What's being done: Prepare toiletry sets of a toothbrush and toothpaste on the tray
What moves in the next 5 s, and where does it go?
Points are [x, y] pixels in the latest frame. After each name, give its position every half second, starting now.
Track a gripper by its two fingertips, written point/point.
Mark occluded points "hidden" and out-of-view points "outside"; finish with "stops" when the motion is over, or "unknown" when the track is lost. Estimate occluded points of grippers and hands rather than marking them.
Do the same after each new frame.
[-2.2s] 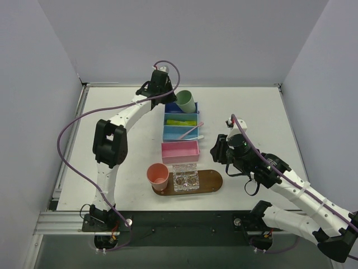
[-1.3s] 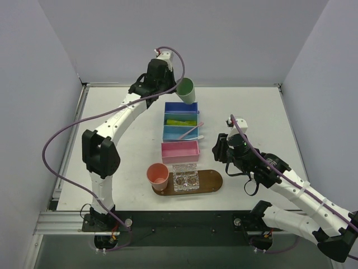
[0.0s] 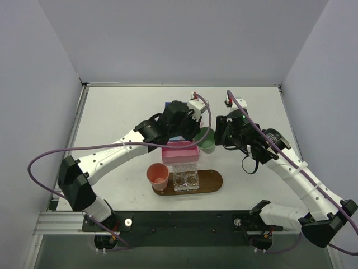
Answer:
green cup: [206, 140] [208, 143] [209, 146] [214, 144] [219, 145] [217, 155] [215, 166] [214, 171] stops
robot's left gripper: [199, 130]/[200, 131] [204, 134]/[204, 134] [206, 134]/[206, 134] [203, 133]/[210, 139] [176, 119]/[186, 127] [143, 107]/[156, 110] stops
robot's right gripper: [215, 137]/[225, 136] [216, 140]/[224, 139] [219, 141]/[221, 141] [222, 140]/[225, 140] [229, 143]/[232, 143] [228, 159]/[230, 159] [222, 166]/[224, 165] [222, 167]/[225, 167] stops

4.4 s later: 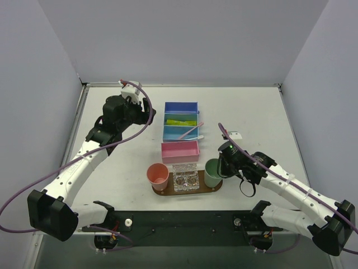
robot's left gripper: [142, 108]/[155, 111] [142, 108]/[155, 111] [142, 108]/[155, 111] [142, 108]/[155, 111] [142, 108]/[155, 111] [142, 108]/[156, 112] [167, 116]/[174, 123] [181, 116]/[182, 119] [179, 121]/[180, 121] [177, 125]/[178, 125] [175, 123]/[176, 124]
robot's right gripper: [222, 168]/[224, 168] [221, 169]/[225, 168] [219, 169]/[226, 168] [218, 168]/[229, 167] [219, 165]/[229, 163] [219, 154]/[230, 153] [218, 140]/[228, 139] [221, 133]/[230, 133] [224, 130]/[233, 131] stops

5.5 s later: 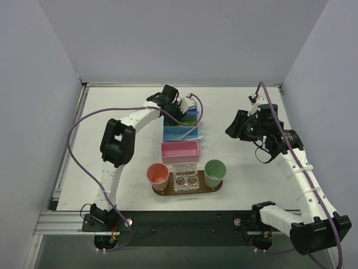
robot's left gripper: [175, 122]/[177, 124] [175, 122]/[177, 125] [175, 122]/[177, 125] [176, 123]/[176, 123] [176, 124]/[176, 124] [176, 122]/[176, 122] [175, 120]/[175, 120] [174, 116]/[174, 116] [173, 117]/[173, 117] [178, 117]/[178, 117] [180, 117]/[180, 117]
robot's right gripper: [227, 131]/[235, 132] [227, 131]/[235, 133] [228, 131]/[236, 132] [228, 131]/[236, 133] [228, 131]/[236, 133] [228, 131]/[236, 133] [228, 132]/[236, 134] [225, 126]/[233, 128] [208, 115]/[215, 118] [195, 115]/[201, 118] [195, 115]/[199, 116]

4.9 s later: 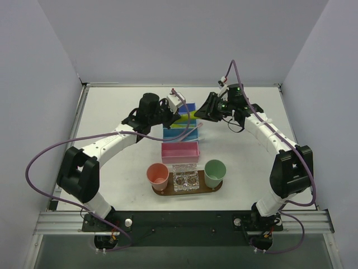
lime green toothpaste tube: [184, 118] [185, 118] [186, 120] [186, 127] [187, 130] [189, 133] [201, 146] [200, 158] [195, 158] [193, 159] [192, 160]
robot's left gripper: [180, 117]/[180, 117] [180, 116]/[183, 119] [182, 104]/[187, 113] [184, 119]/[185, 128] [188, 135]/[188, 138] [186, 133]/[187, 140] [147, 107]/[158, 115] [132, 111]/[145, 114] stops
robot's right gripper: [195, 115]/[199, 117] [196, 112]/[197, 113] [199, 114]/[200, 114] [193, 124]/[194, 123] [193, 125]/[194, 124] [195, 128]/[196, 127] [206, 143]/[208, 142] [201, 155]/[203, 154] [194, 156]/[196, 154] stops

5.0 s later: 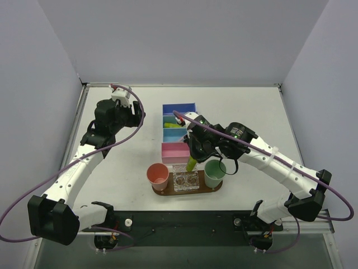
lime green toothpaste tube: [192, 160] [192, 161] [192, 163] [191, 165] [191, 167] [191, 168] stops
robot's left gripper: [131, 111]/[145, 113] [131, 111]/[145, 113] [132, 111]/[145, 113] [131, 111]/[145, 113] [131, 111]/[145, 113] [131, 110]/[144, 113] [131, 110]/[144, 113] [131, 110]/[144, 113] [130, 109]/[144, 113] [162, 109]/[171, 117] [181, 119]/[183, 122]
robot's right gripper: [193, 157]/[195, 155] [193, 158]/[195, 156] [192, 159]/[193, 157] [191, 160]/[193, 159] [190, 162]/[192, 161] [190, 164]/[192, 163] [189, 165]/[191, 164] [187, 166]/[192, 162] [183, 163]/[193, 155] [203, 130]/[212, 127] [215, 124]/[220, 123]

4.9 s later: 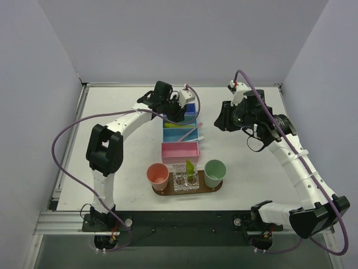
lime green toothpaste tube: [179, 126] [179, 126] [179, 126] [179, 126] [179, 126] [179, 126] [181, 120] [181, 113] [183, 112] [185, 114] [185, 116]
robot's left gripper: [182, 117]/[184, 120] [180, 123]/[181, 125] [178, 125]/[179, 128] [177, 124]/[179, 128] [179, 127]/[179, 127] [178, 127]/[178, 127] [181, 115]/[181, 115] [179, 114]/[179, 114] [179, 109]/[179, 109] [182, 114]/[182, 114] [185, 115]/[185, 115]
robot's right gripper: [215, 124]/[219, 123] [218, 123]/[222, 123] [219, 123]/[222, 123] [219, 124]/[223, 123] [220, 123]/[223, 123] [220, 123]/[224, 123] [220, 123]/[224, 123] [216, 121]/[222, 121] [204, 113]/[211, 114] [192, 111]/[197, 112] [193, 113]/[194, 113]

